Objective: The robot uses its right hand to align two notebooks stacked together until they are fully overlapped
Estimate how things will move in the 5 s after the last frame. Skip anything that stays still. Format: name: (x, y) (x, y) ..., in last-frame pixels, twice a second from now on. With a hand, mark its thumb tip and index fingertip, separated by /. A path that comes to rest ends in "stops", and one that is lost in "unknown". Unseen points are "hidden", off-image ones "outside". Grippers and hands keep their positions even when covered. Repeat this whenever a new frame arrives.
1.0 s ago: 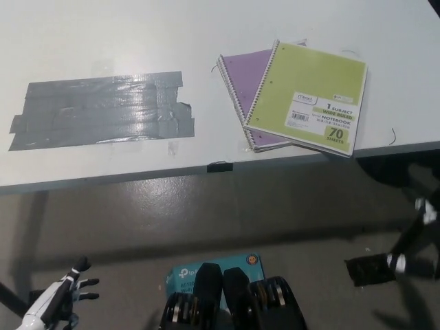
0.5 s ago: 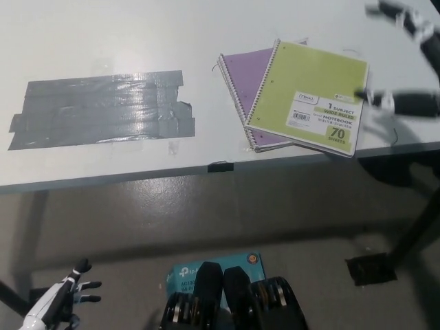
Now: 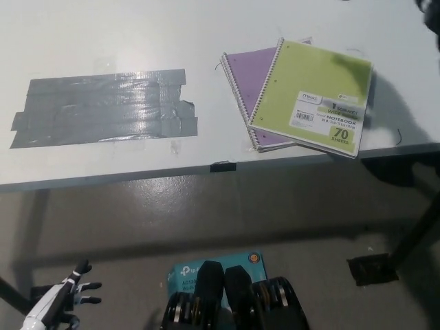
green spiral notebook: (315, 95) (313, 94) (313, 94) (308, 93) (306, 91) (302, 92) (298, 94) (294, 97) (289, 100) stops
left robot hand: (86, 262)/(101, 285) (97, 264)/(110, 286) (112, 268)/(123, 291) (123, 272)/(132, 295) (127, 273)/(137, 300) (129, 273)/(141, 304) (128, 273)/(140, 307) (126, 272)/(137, 307) (126, 273)/(137, 308) (127, 275)/(138, 311) (129, 277)/(140, 313)
right robot hand: (340, 0)/(357, 0) (302, 44)/(323, 14) (309, 107)/(323, 49) (303, 119)/(318, 62) (300, 117)/(315, 81) (298, 118)/(308, 91) (298, 122)/(304, 96) (301, 126)/(298, 103) (304, 129)/(291, 108) (310, 131)/(293, 109) (312, 130)/(294, 108)

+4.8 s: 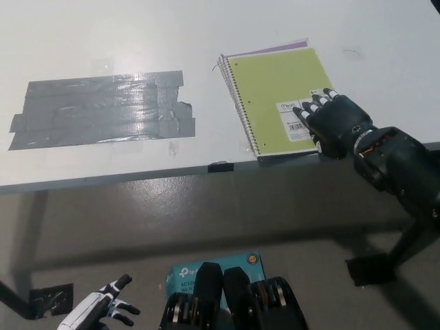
green spiral notebook: (289, 100) (291, 97) (288, 94) (289, 92) (293, 93) (295, 95) (298, 96) (299, 96) (293, 97) stops
left robot hand: (128, 276)/(140, 313) (130, 277)/(142, 313) (130, 280)/(142, 317) (130, 280)/(142, 319) (130, 284)/(141, 323) (128, 294)/(138, 328) (126, 306)/(136, 329) (127, 318)/(137, 329) (127, 324)/(137, 329) (122, 319)/(132, 329) (115, 308)/(126, 329)
right robot hand: (311, 131)/(294, 109) (313, 129)/(296, 106) (308, 126)/(293, 103) (307, 125)/(293, 101) (311, 124)/(296, 102) (312, 113)/(294, 69) (332, 53)/(323, 19) outside outside outside outside

